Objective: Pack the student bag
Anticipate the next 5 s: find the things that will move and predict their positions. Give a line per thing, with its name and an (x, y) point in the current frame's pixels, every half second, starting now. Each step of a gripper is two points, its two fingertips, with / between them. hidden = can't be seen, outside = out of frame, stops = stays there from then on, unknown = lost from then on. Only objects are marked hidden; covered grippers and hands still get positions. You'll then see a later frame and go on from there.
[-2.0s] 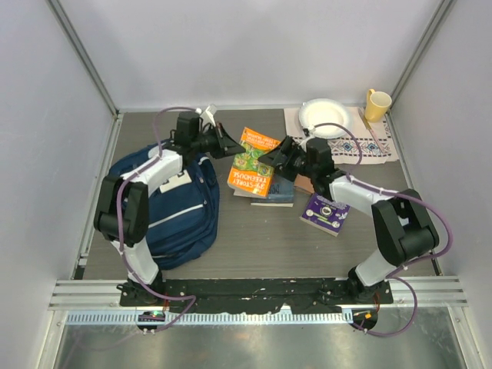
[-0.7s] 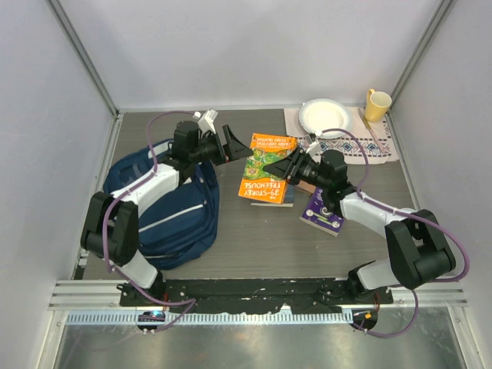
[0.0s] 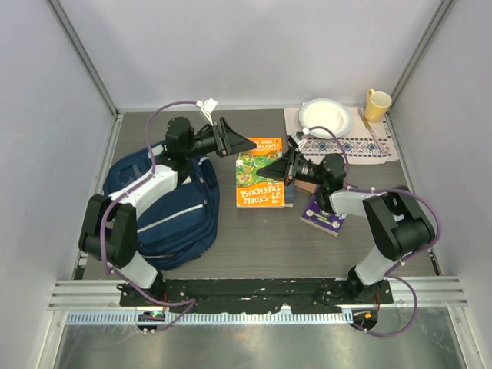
orange Treehouse book: (260, 172) (260, 171) (249, 167) (233, 154) (231, 153) (232, 153) (247, 156) (272, 166) (274, 172) stops
robot's left gripper: (251, 147)/(256, 145) (254, 152)/(255, 151) (227, 143)/(229, 141) (215, 142)/(217, 139) (215, 143)/(216, 140) (215, 141)/(216, 139) (215, 162)/(225, 152) (184, 200)/(209, 198) (180, 212)/(206, 217) (185, 217)/(204, 221) (209, 196)/(209, 196)
robot's right gripper: (257, 173)/(256, 175) (257, 172)/(256, 173) (272, 166)/(282, 170) (256, 176)/(265, 183) (250, 165)/(255, 174) (246, 162)/(247, 166) (251, 169)/(252, 171) (280, 176)/(284, 179) (282, 177)/(286, 180) (285, 177)/(288, 180) (286, 177)/(289, 180)

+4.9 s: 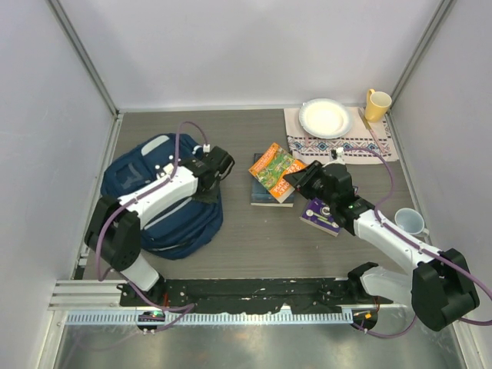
orange Treehouse book: (278, 172) (277, 174) (276, 177) (276, 179) (275, 179) (271, 177) (249, 178) (217, 185) (200, 175) hidden hidden
navy blue backpack: (163, 197) (173, 190) (174, 189) (174, 189) (175, 187) (177, 182) stops
robot's left gripper: (206, 202)/(206, 202) (204, 191)/(223, 194) (210, 211)/(225, 215) (210, 216)/(219, 219) (215, 219)/(215, 219) (202, 181)/(202, 181) (192, 174)/(192, 174) (196, 173)/(196, 173) stops
robot's right gripper: (286, 177)/(289, 180) (286, 178)/(289, 181) (284, 181)/(288, 185) (284, 182)/(288, 185) (285, 183)/(288, 187) (283, 183)/(286, 185) (260, 185)/(262, 188) (230, 184)/(232, 187) (201, 177)/(203, 180) (180, 173)/(183, 175) (181, 177)/(196, 183)

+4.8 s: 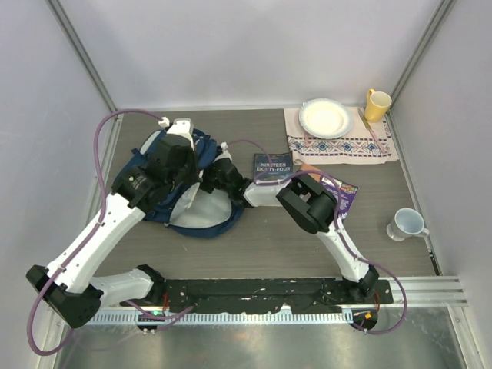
blue Nineteen Eighty-Four book: (272, 180) (272, 180) (272, 180) (272, 180) (272, 180) (272, 180) (271, 179) (271, 179) (270, 179) (270, 177) (266, 172)
robot's left gripper: (199, 169)/(199, 169) (195, 172)/(195, 172) (190, 175)/(190, 175) (186, 188)/(199, 189) (222, 168)/(243, 169) (241, 181)/(260, 178) (248, 188)/(265, 185) (252, 189)/(267, 186) (252, 190)/(266, 187) (239, 165)/(260, 161) (225, 173)/(244, 165)
robot's right gripper: (179, 176)/(191, 183) (190, 179)/(209, 184) (213, 184)/(234, 186) (258, 176)/(282, 180) (287, 176)/(305, 184) (285, 185)/(297, 192) (283, 190)/(292, 195) (284, 190)/(289, 193) (285, 191)/(285, 191) (281, 184)/(282, 185) (277, 170)/(277, 171)

